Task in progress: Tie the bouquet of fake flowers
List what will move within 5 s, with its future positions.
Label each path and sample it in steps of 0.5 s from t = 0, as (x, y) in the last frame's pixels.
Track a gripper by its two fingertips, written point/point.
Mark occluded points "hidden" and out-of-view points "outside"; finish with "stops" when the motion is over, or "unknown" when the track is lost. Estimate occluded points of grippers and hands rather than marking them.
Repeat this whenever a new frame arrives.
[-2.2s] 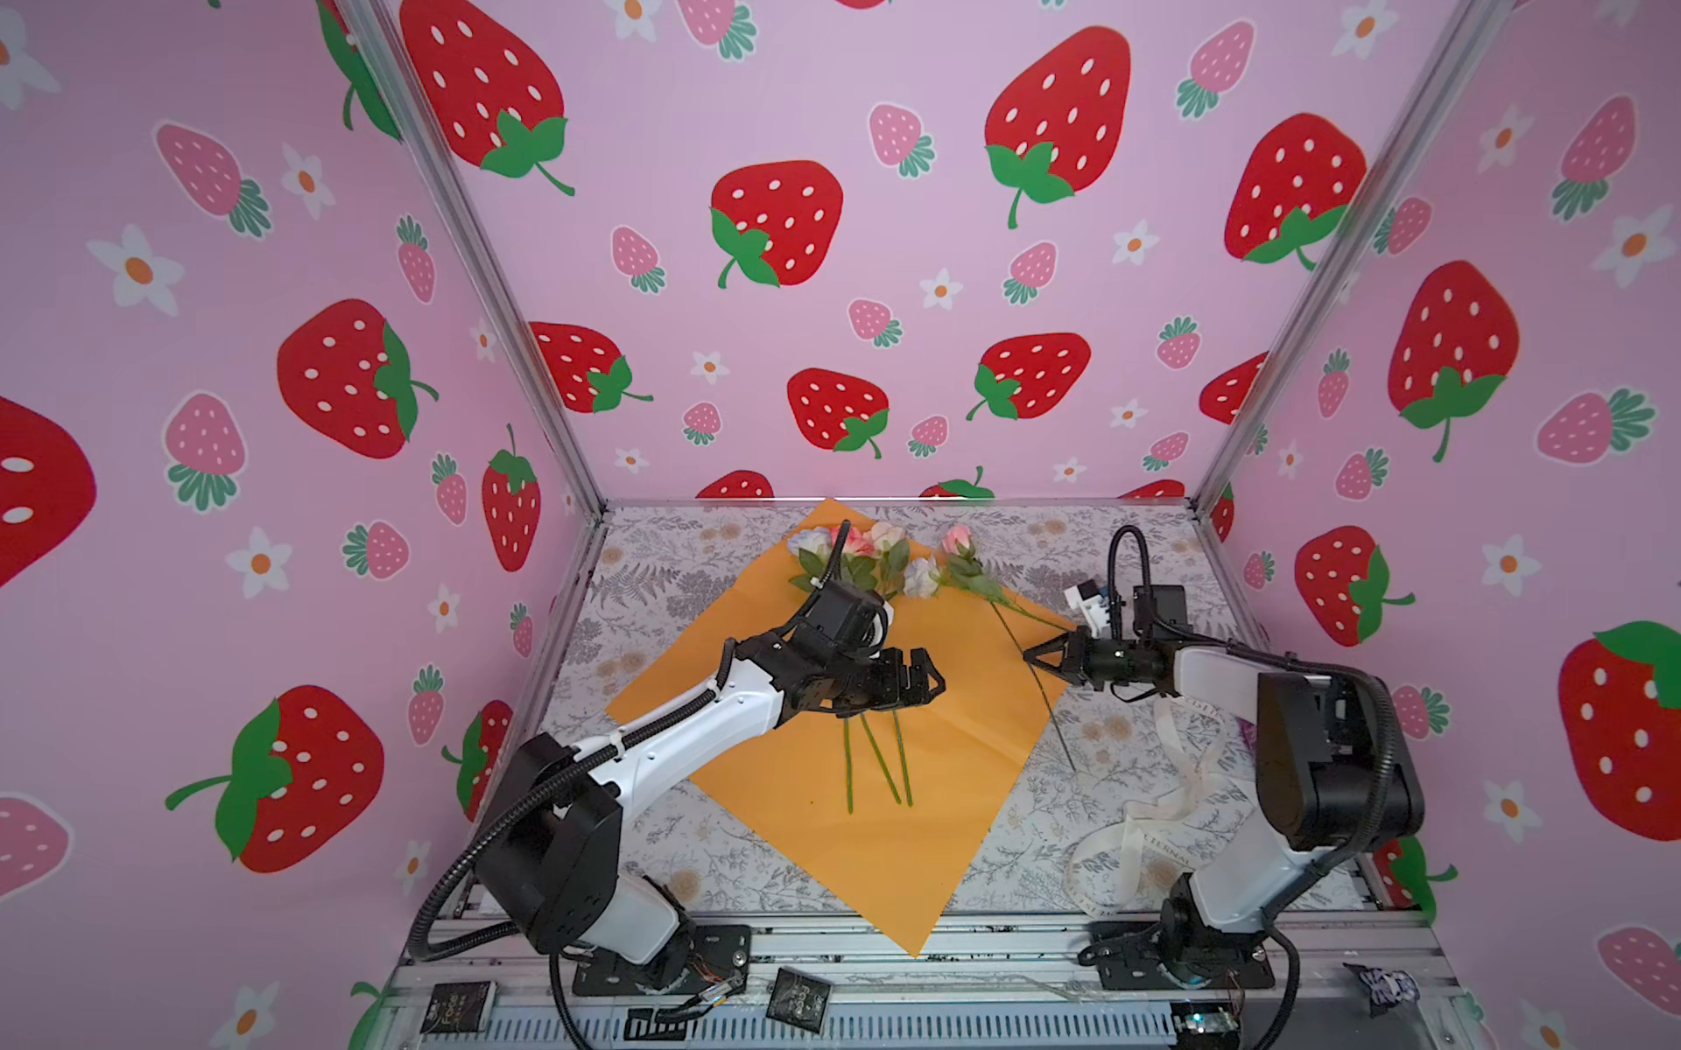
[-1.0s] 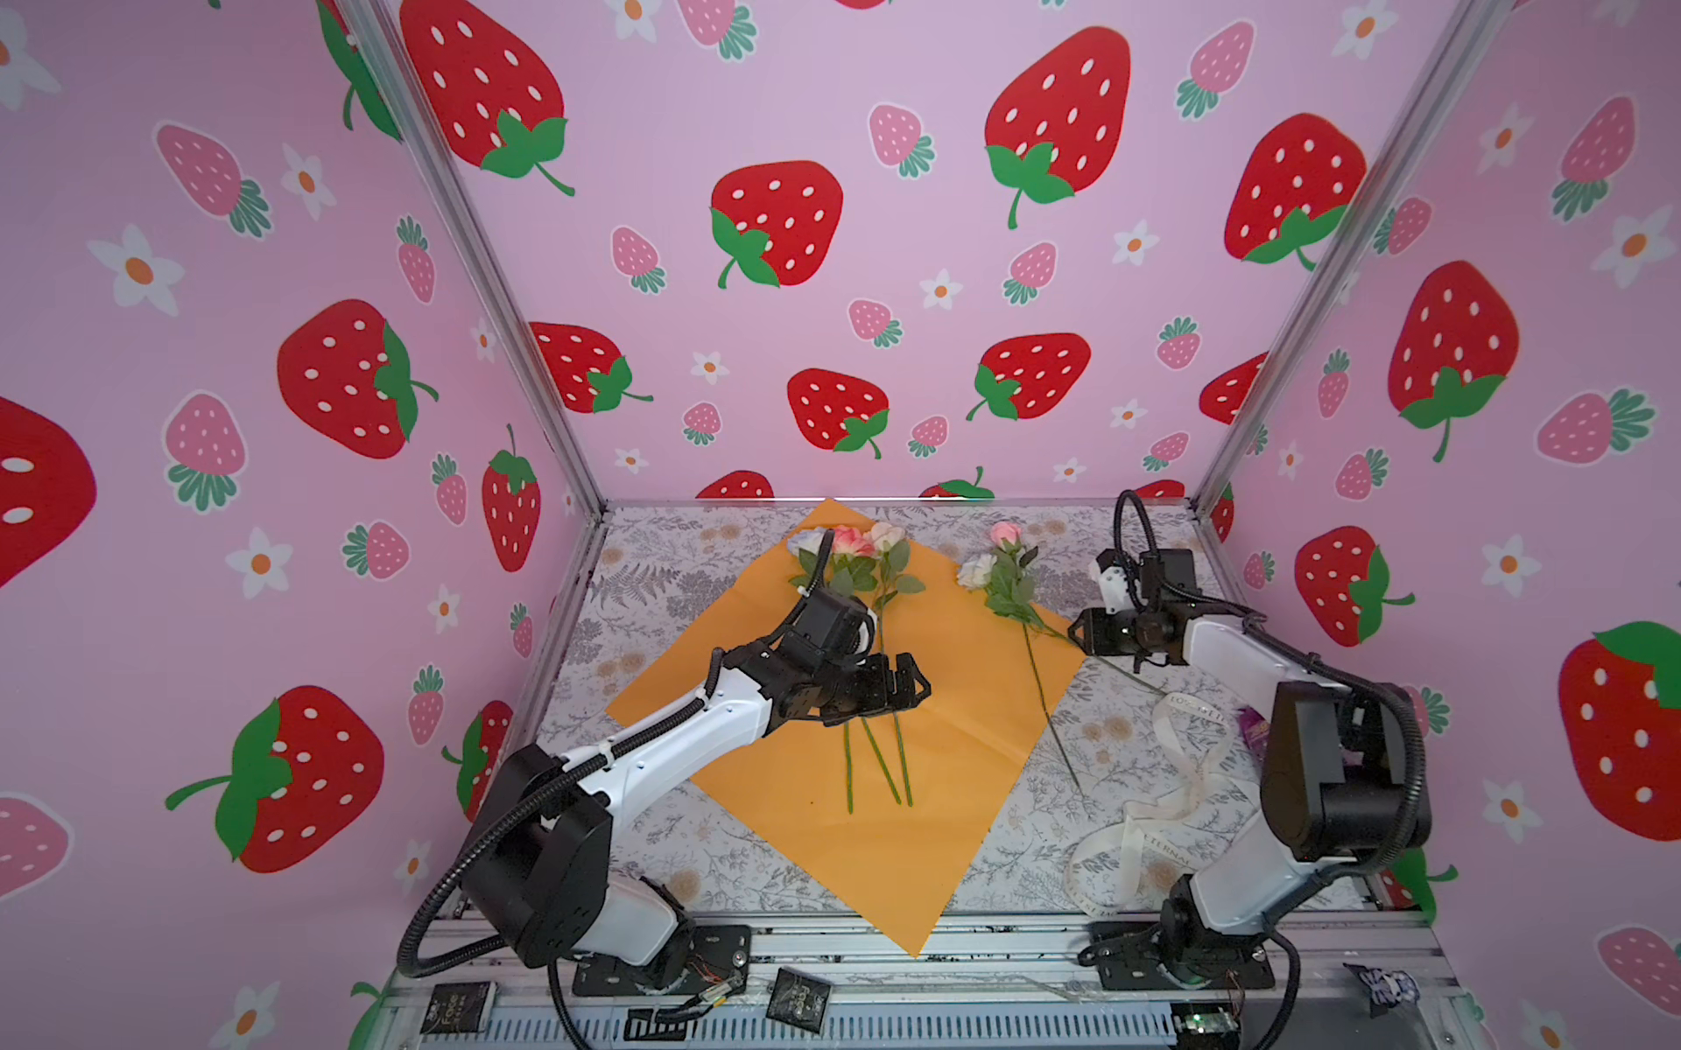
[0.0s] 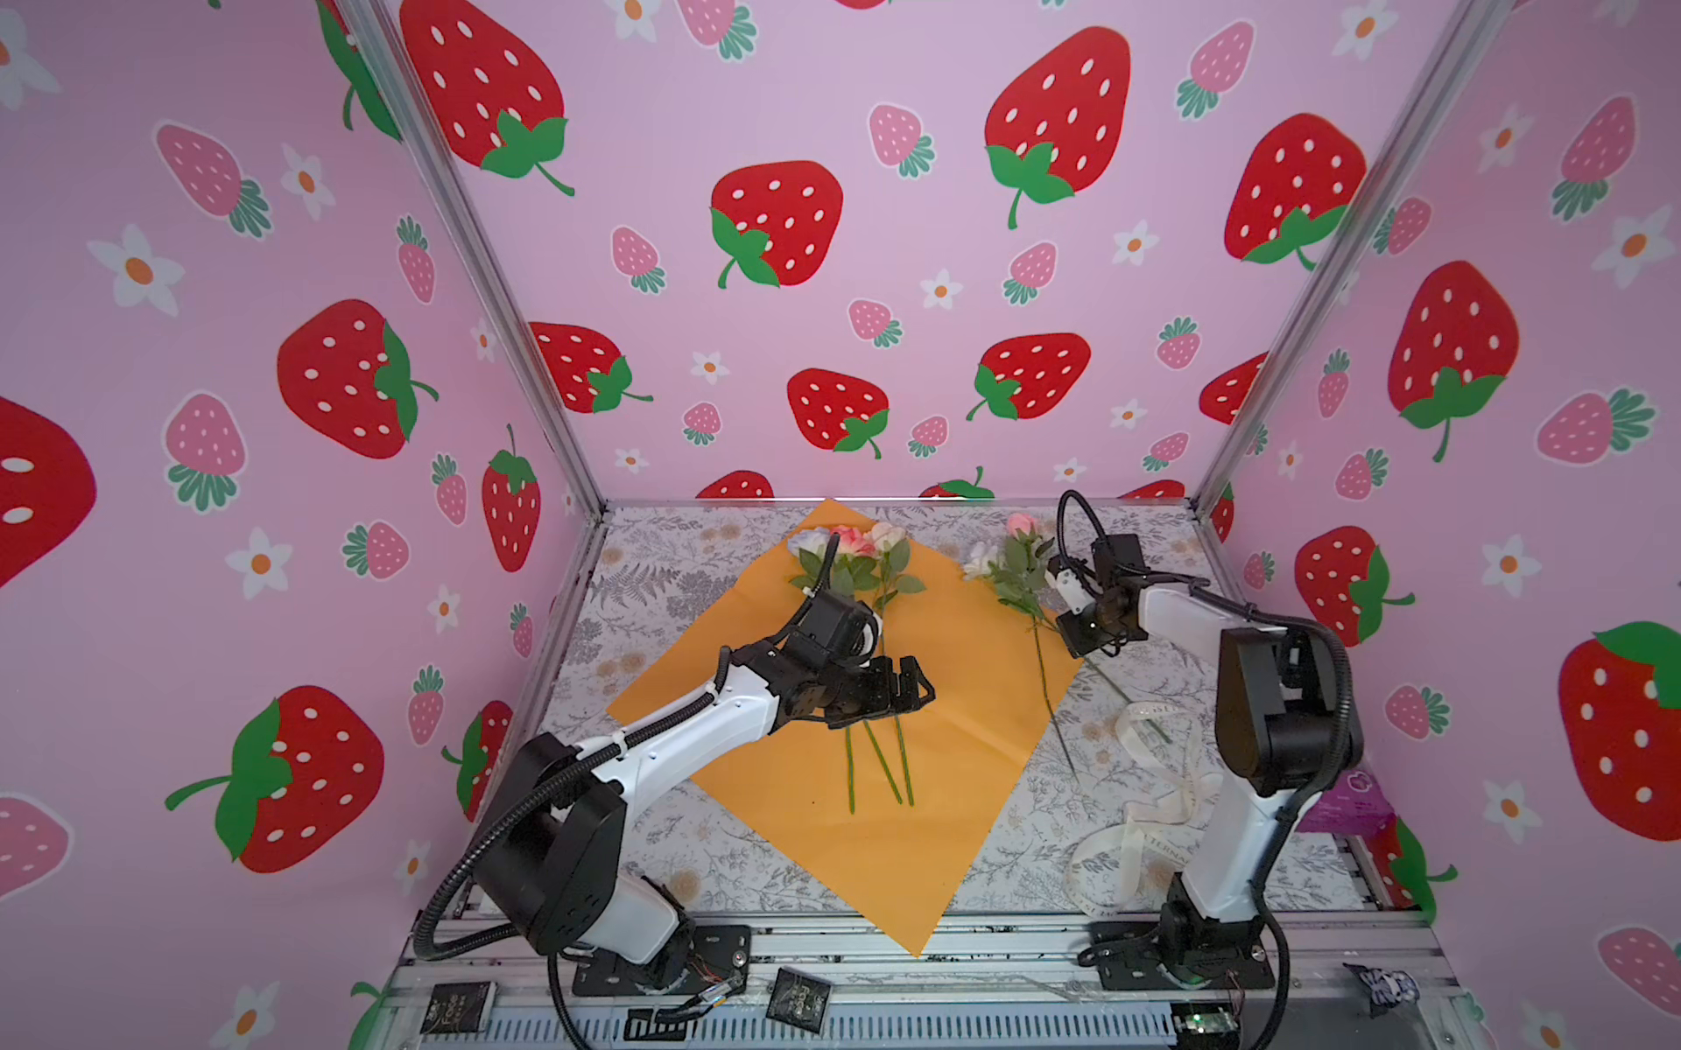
white fake rose: (1043, 614) (1048, 612) (1048, 612) (1048, 604) (1067, 553) (1066, 516) (941, 586) (882, 642) stops
left gripper: (935, 696)/(917, 667) (927, 685)/(909, 659) (919, 690)/(904, 664) (919, 690)/(901, 664) (908, 685)/(888, 658) (872, 686)/(853, 661) (804, 683)/(781, 656) (800, 678)/(776, 649) (834, 653)/(812, 625) (923, 673)/(906, 642) (949, 673)/(933, 639)
right gripper: (1059, 622)/(1069, 646) (1069, 588)/(1080, 614) (1038, 606)/(1051, 627) (1038, 601)/(1053, 622) (1058, 551)/(1068, 573) (1059, 514)/(1066, 548) (931, 578)/(944, 602) (876, 619)/(886, 635) (902, 606)/(911, 624) (1011, 602)/(1014, 620) (1028, 576)/(1031, 596)

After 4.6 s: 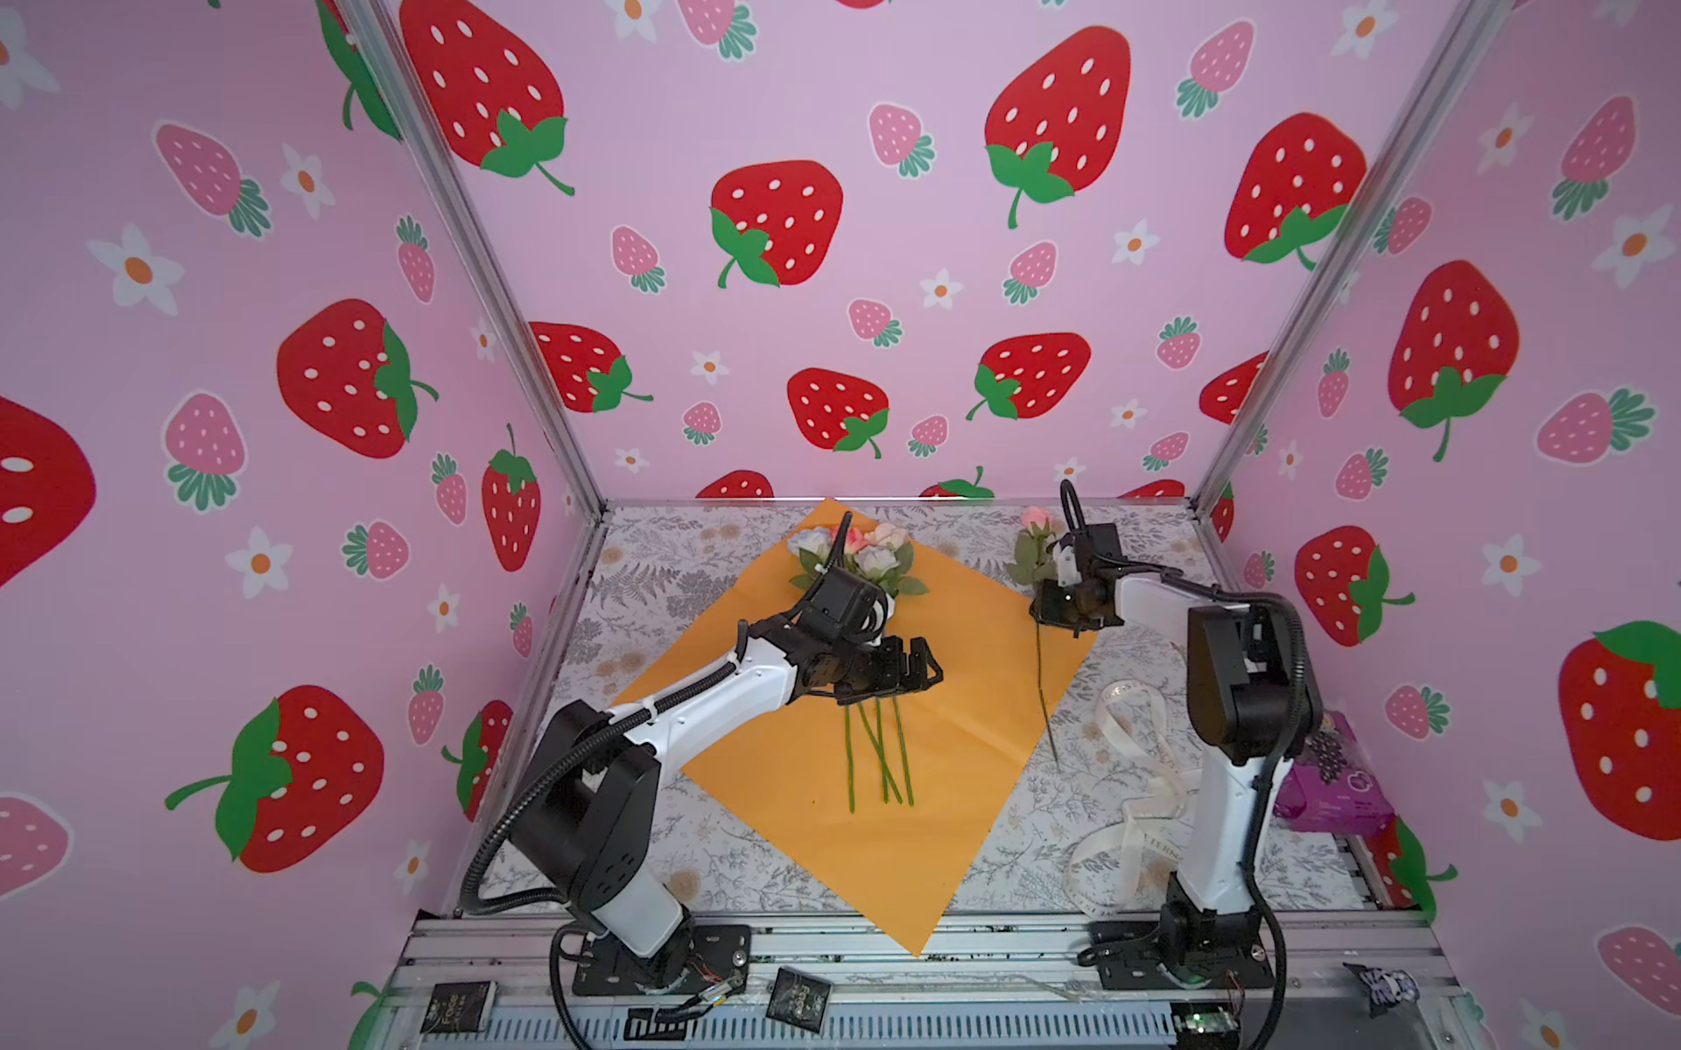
pink fake rose: (1040, 619) (1038, 614) (1023, 583) (976, 582) (917, 607) (859, 633) stops
left gripper: (940, 677)/(925, 646) (951, 672)/(935, 638) (887, 655)/(869, 624) (831, 651)/(811, 622) (807, 659)/(784, 630) (783, 667)/(756, 638) (791, 669)/(764, 640) (816, 681)/(788, 652) (862, 735)/(839, 703) (849, 758)/(831, 723) (839, 762)/(823, 728)
right gripper: (1032, 601)/(1035, 619) (1027, 570)/(1030, 591) (1006, 540)/(1010, 565) (966, 540)/(969, 565) (909, 565)/(913, 588) (851, 591)/(856, 612) (857, 586)/(865, 607) (899, 632)/(910, 655) (937, 786)/(950, 804) (941, 855)/(957, 870) (927, 848)/(943, 863)

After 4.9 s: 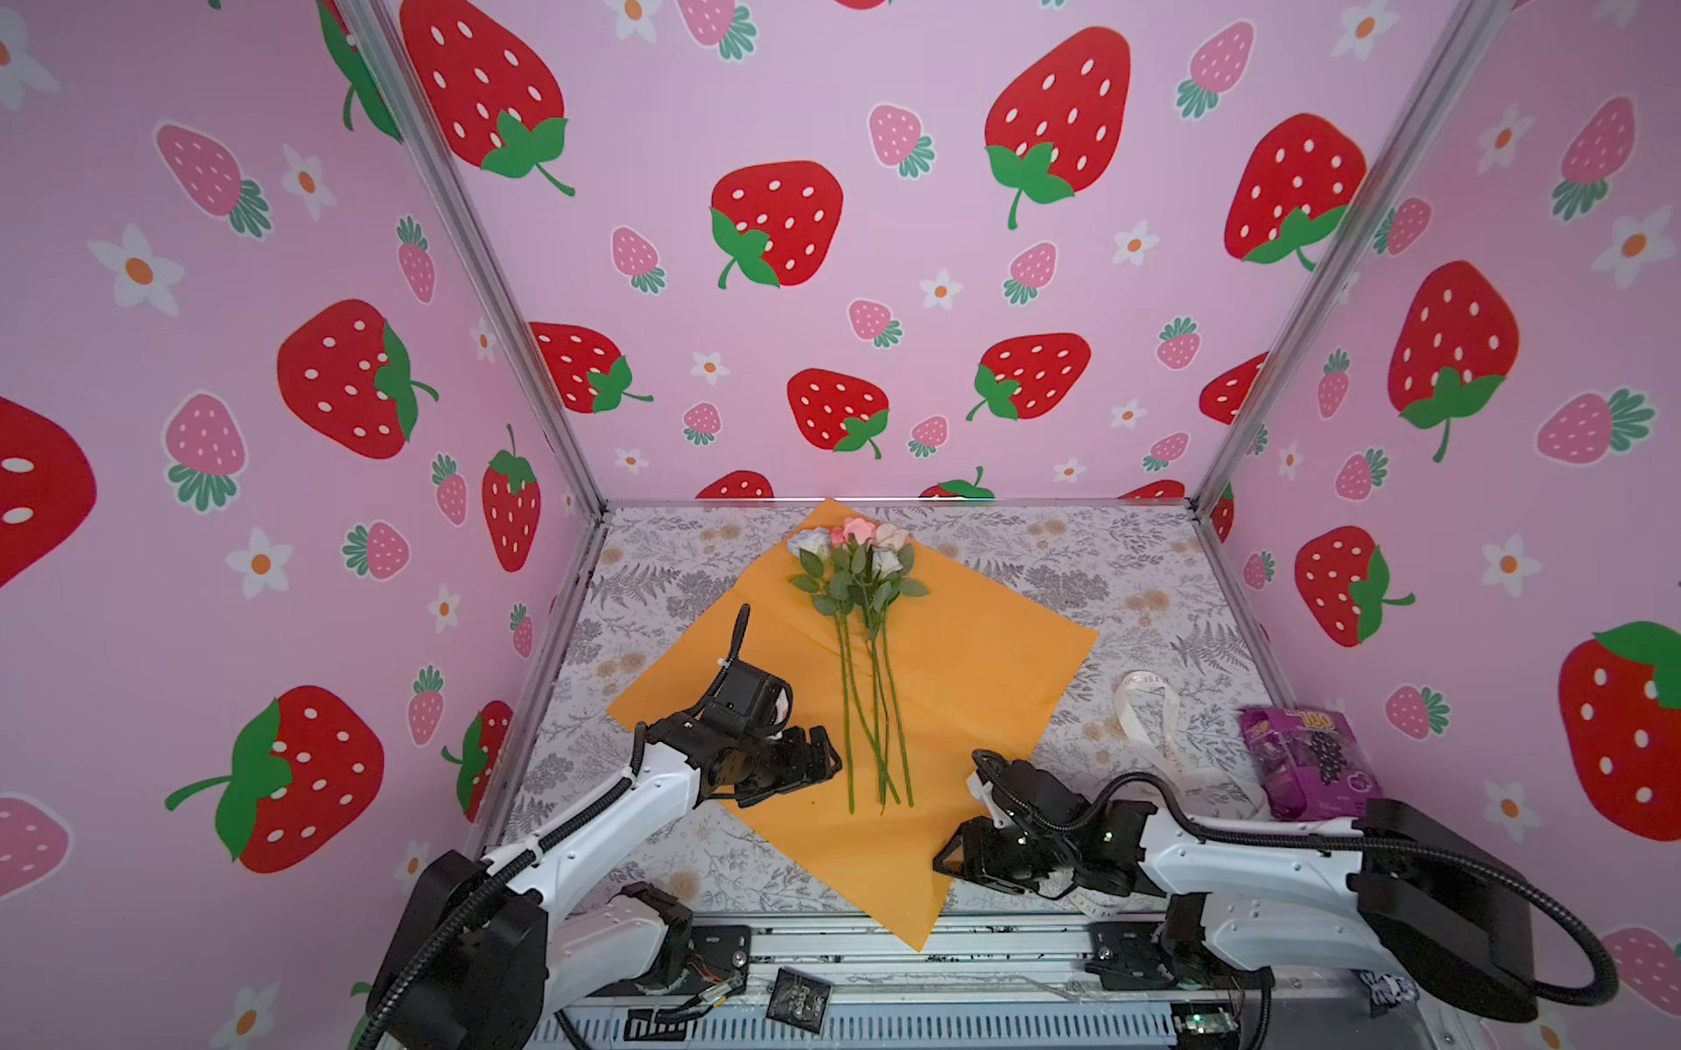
left gripper: (840, 764)/(825, 730) (835, 753)/(817, 720) (840, 773)/(821, 745) (846, 781)/(825, 753) (846, 772)/(825, 744) (837, 763)/(818, 734) (835, 757)/(819, 734) (846, 762)/(829, 743) (859, 782)/(847, 762) (850, 792)/(841, 768) (834, 800)/(829, 776)
right gripper: (932, 861)/(948, 874) (904, 795)/(924, 816) (890, 764)/(911, 788) (922, 790)/(943, 812) (934, 836)/(955, 853) (900, 786)/(921, 806) (891, 757)/(912, 778) (888, 738)/(909, 757) (888, 734)/(909, 755) (904, 751)/(924, 771) (923, 766)/(934, 796)

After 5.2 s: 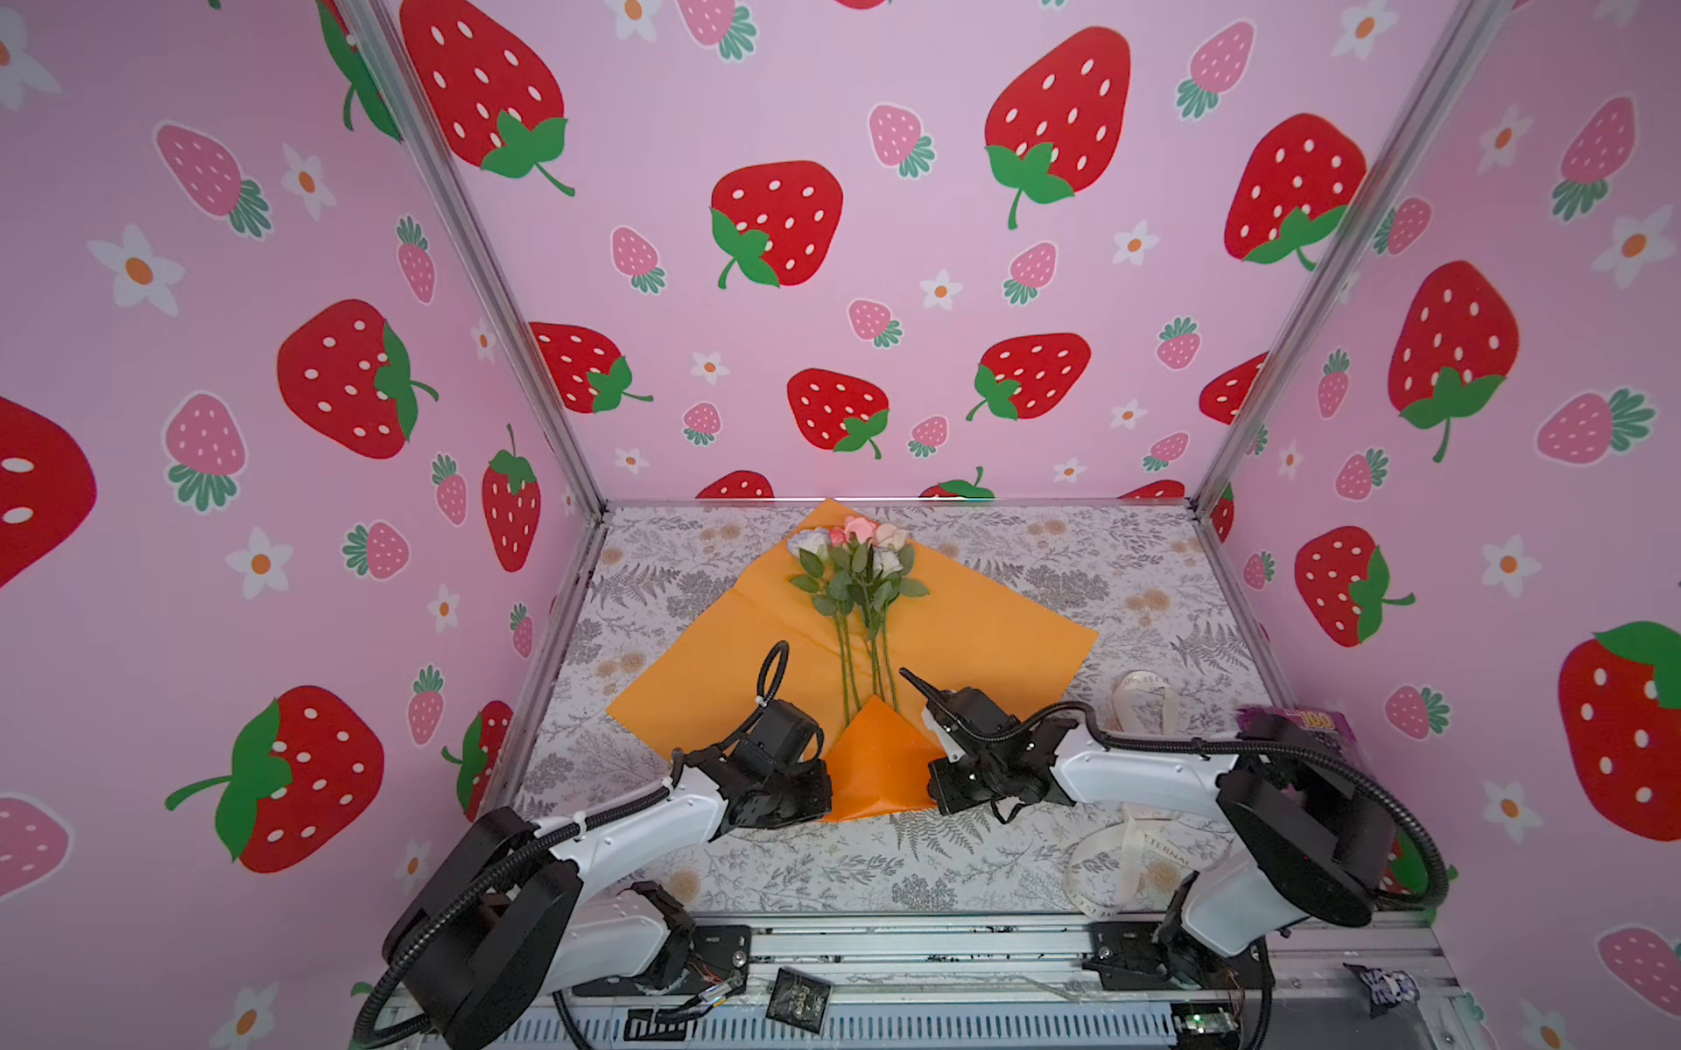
left gripper: (827, 803)/(825, 780) (812, 811)/(806, 782) (793, 819)/(788, 790) (793, 819)/(788, 790) (793, 819)/(788, 790) (782, 783)/(768, 752) (763, 753)/(737, 722) (721, 738)/(690, 709) (696, 694)/(668, 676) (702, 663)/(682, 657) (742, 670)/(724, 663)
right gripper: (930, 772)/(938, 806) (953, 772)/(961, 806) (972, 766)/(980, 801) (893, 761)/(914, 785) (854, 790)/(869, 819) stops

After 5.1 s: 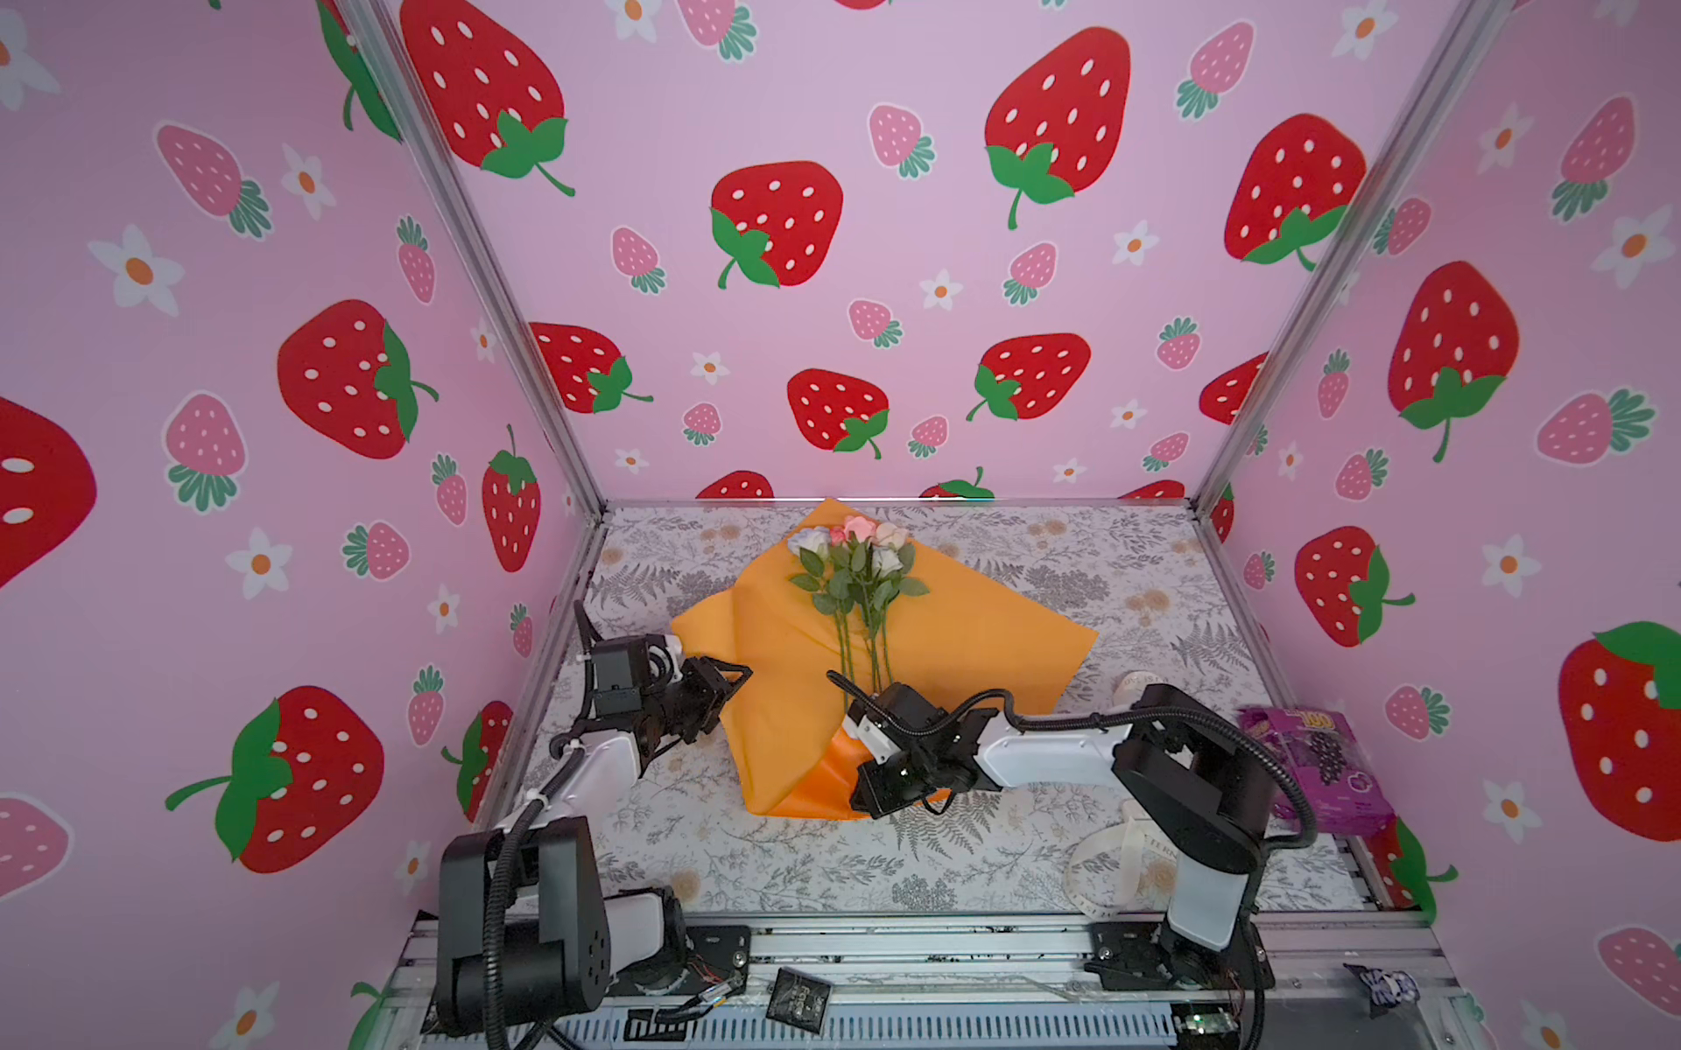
orange wrapping paper: (875, 667) (886, 663) (898, 659) (917, 659) stops
left gripper: (751, 672)/(733, 664) (767, 672)/(749, 660) (783, 672)/(764, 656) (845, 651)/(828, 637) (876, 643)/(861, 631) (888, 643)/(873, 632) (909, 643)/(896, 633) (920, 643)/(907, 633) (925, 637)/(906, 620) (890, 635)/(863, 610) (865, 653)/(839, 631)
right gripper: (854, 790)/(869, 814) (855, 778)/(872, 799) (856, 766)/(875, 785) (856, 768)/(875, 787) (867, 766)/(886, 785) (886, 761)/(906, 781) (909, 738)/(930, 761) (902, 731)/(923, 755) (902, 731)/(922, 754) (910, 740)/(929, 760) (910, 744)/(928, 763)

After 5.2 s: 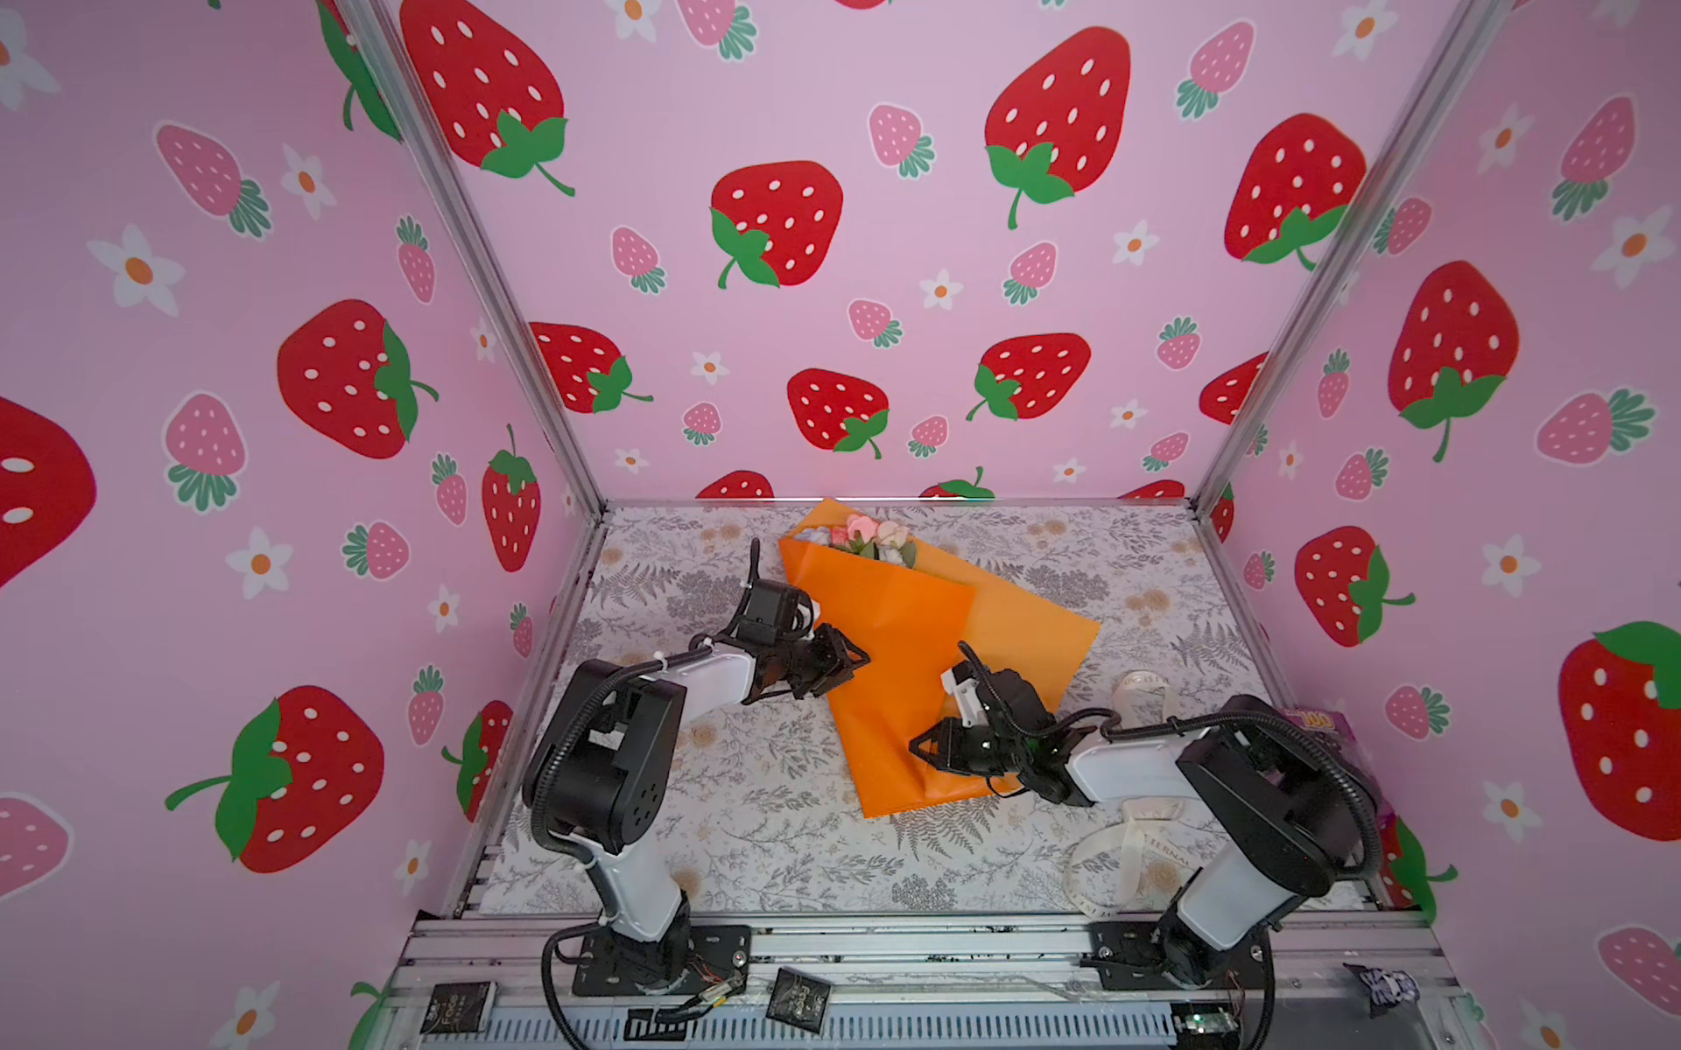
left gripper: (869, 659)/(843, 638) (869, 669)/(848, 651) (876, 669)/(855, 651) (866, 659)/(844, 642) (840, 633)/(816, 617) (818, 607)/(795, 591) (791, 570)/(767, 556) (777, 556)/(756, 541) (848, 667)/(825, 646) (839, 691)/(817, 670) (825, 693)/(806, 675)
right gripper: (909, 745)/(927, 764) (919, 711)/(938, 732) (866, 743)/(886, 763) (881, 781)/(899, 799) stops

